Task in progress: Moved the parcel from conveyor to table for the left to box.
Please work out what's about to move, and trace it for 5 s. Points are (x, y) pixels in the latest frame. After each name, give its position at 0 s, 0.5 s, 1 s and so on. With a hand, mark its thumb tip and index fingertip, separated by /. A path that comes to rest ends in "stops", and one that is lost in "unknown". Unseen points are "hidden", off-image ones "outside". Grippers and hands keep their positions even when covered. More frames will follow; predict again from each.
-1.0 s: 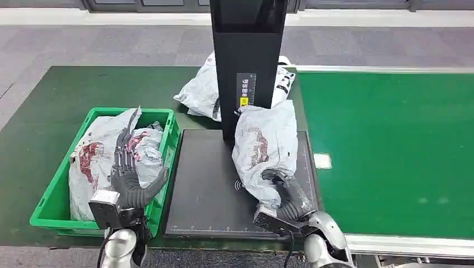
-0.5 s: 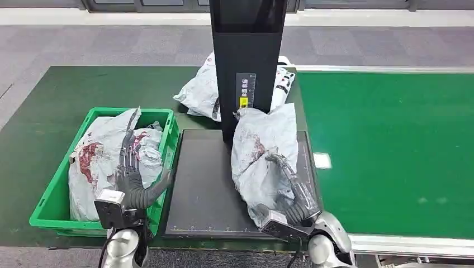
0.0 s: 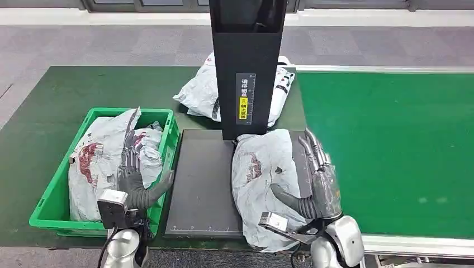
grey plastic parcel with red stain: (267, 190) (267, 190) (269, 190) (272, 194) (276, 199) (274, 203) (255, 192) (211, 146) (174, 143) (138, 140) (123, 140)
left robot hand: (172, 172)/(133, 132) (201, 178)/(166, 127) (245, 173)/(240, 127) (266, 191)/(263, 153) (271, 204)/(273, 169) (270, 206)/(275, 190) (255, 186)/(255, 174) (207, 118)/(191, 112) (166, 118)/(152, 115) (124, 118)/(112, 117) (106, 121)/(80, 111)
right robot hand: (272, 186)/(300, 138) (321, 175)/(406, 141) (332, 169)/(418, 138) (337, 167)/(424, 137) (336, 166)/(425, 135) (335, 163)/(421, 133) (336, 163)/(422, 133) (343, 164)/(430, 134) (345, 165)/(434, 135) (347, 165)/(438, 136) (348, 165)/(440, 137)

